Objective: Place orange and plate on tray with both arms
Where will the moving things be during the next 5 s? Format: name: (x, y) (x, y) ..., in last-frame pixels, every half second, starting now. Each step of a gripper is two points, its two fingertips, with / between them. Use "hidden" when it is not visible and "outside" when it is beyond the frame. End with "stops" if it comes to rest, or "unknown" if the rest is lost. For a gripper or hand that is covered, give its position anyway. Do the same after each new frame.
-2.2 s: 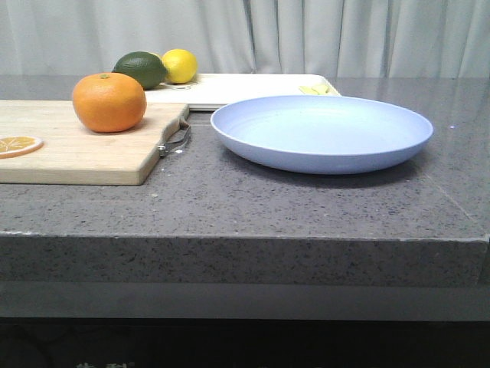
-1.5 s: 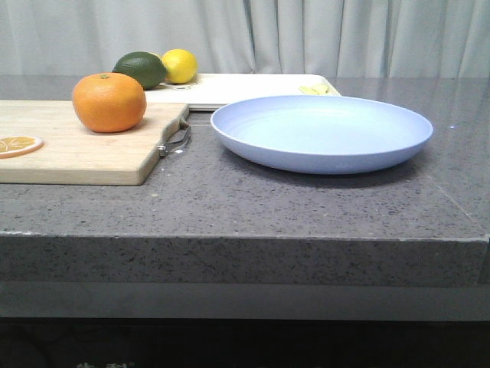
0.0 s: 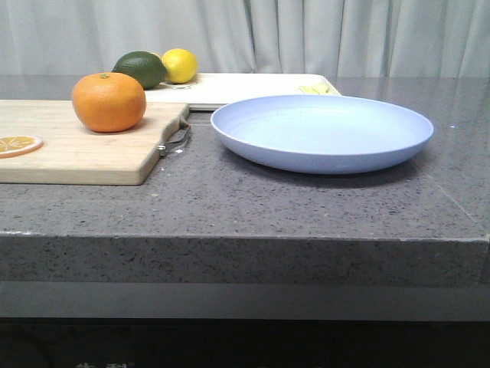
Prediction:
orange: (109, 102) (109, 102) (109, 102) (109, 102) (109, 102) (106, 101) (103, 100) (210, 34) (302, 116) stops
robot's left gripper: outside outside outside (6, 83)/(74, 81) (123, 125)/(179, 124) (140, 166)/(194, 166) (146, 171)/(188, 172) (255, 104)/(300, 103) (349, 176)/(401, 184) (352, 142)/(416, 148) (370, 98)/(375, 99)

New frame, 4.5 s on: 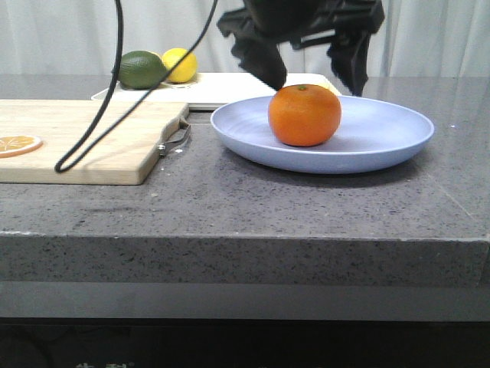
orange: (305, 115) (305, 115) (305, 115) (305, 115) (305, 115) (305, 115) (305, 115) (305, 115) (302, 113) (274, 93) (200, 45)
light blue plate: (322, 133) (322, 133) (322, 133) (322, 133) (322, 133) (322, 133) (322, 133) (322, 133) (320, 131) (303, 106) (254, 50)
robot's left gripper: (351, 142)/(416, 148) (370, 98)/(375, 98) (356, 97)/(356, 97) (205, 71)/(205, 71) outside outside stops
robot's right gripper: outside outside outside outside outside outside outside (403, 93)/(465, 101) (400, 120)/(419, 123) (389, 76)/(394, 78) (329, 24)/(333, 25)

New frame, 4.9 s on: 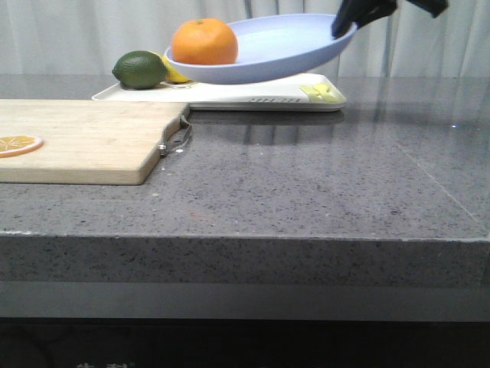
orange: (204, 45) (185, 45) (192, 69) (195, 75) stops
light blue plate: (261, 49) (230, 52) (229, 72) (228, 79) stops
robot's right gripper: (342, 26)/(346, 27) (298, 44)/(301, 46) (294, 68)/(296, 70) (289, 61)/(298, 68) outside outside outside outside outside stops

